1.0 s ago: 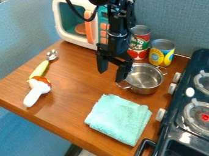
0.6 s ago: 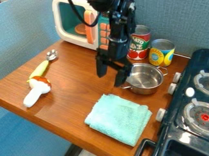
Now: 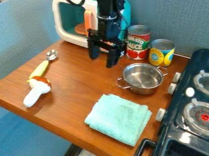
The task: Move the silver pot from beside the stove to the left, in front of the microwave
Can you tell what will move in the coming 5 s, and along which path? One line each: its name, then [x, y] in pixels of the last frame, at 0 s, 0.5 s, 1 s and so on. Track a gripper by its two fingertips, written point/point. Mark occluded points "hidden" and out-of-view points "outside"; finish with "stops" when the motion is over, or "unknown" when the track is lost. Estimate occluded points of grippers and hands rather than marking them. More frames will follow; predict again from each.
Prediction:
silver pot: [143, 78] [143, 78] [143, 78] [143, 78] [142, 78] [142, 78] [119, 68] [95, 58] [92, 63] [90, 67] [88, 69]
black robot gripper: [93, 59]/[109, 67] [104, 59]/[120, 66] [112, 66]/[127, 73] [120, 73]/[128, 78] [122, 75]/[127, 78] [122, 76]/[126, 78] [100, 67]/[103, 69] [76, 59]/[80, 61] [74, 64]/[78, 65] [71, 68]/[75, 69] [68, 69]/[75, 70]

